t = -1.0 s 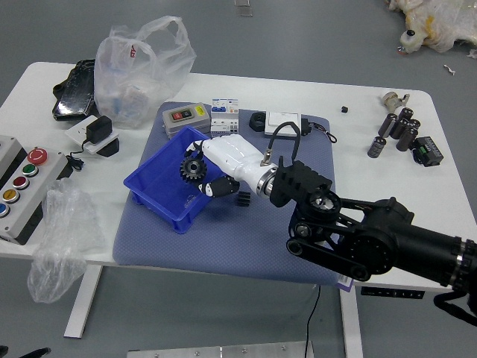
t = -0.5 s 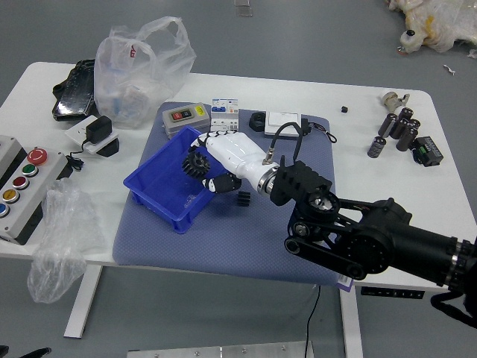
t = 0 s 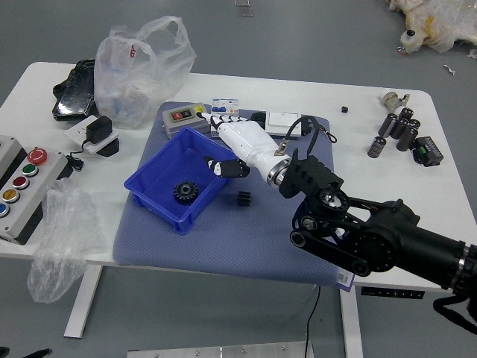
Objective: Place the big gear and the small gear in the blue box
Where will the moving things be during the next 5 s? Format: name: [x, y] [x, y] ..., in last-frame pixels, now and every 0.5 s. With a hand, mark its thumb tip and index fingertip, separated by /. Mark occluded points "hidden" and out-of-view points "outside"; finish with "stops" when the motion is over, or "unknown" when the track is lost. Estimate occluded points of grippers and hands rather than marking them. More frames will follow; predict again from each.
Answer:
right robot hand: [206, 158]/[198, 114] [246, 178]/[247, 134] [249, 213]/[254, 169] [229, 213]/[236, 172] [240, 209]/[241, 192] [246, 191]/[246, 176] [244, 191]/[244, 173] [242, 205]/[242, 177] [241, 213]/[244, 185] [242, 211]/[246, 190] [247, 205]/[251, 190]

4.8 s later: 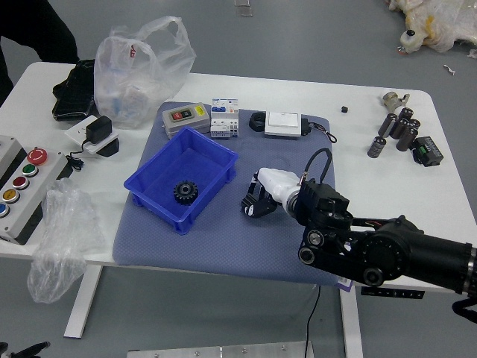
small black gear: [248, 202] [255, 195] [261, 186] [251, 162] [211, 139] [180, 169] [153, 190] [148, 194] stops
right robot hand: [244, 209]/[249, 193] [250, 200]/[255, 186] [255, 190]/[261, 177] [245, 168]/[249, 153] [207, 148]/[207, 129] [178, 178]/[174, 159] [178, 177]/[171, 157] [228, 111]/[228, 81] [292, 48]/[308, 7] [361, 67]/[407, 23] [394, 96]/[437, 63]
left robot hand: [49, 344]/[7, 345] [49, 345]/[7, 346] [49, 345]/[7, 347] [49, 346]/[6, 347] [47, 346]/[5, 346] [46, 347]/[3, 348] [45, 348]/[2, 349] [45, 348]/[3, 350] [48, 348]/[4, 351] [56, 345]/[8, 351] [59, 343]/[10, 351]

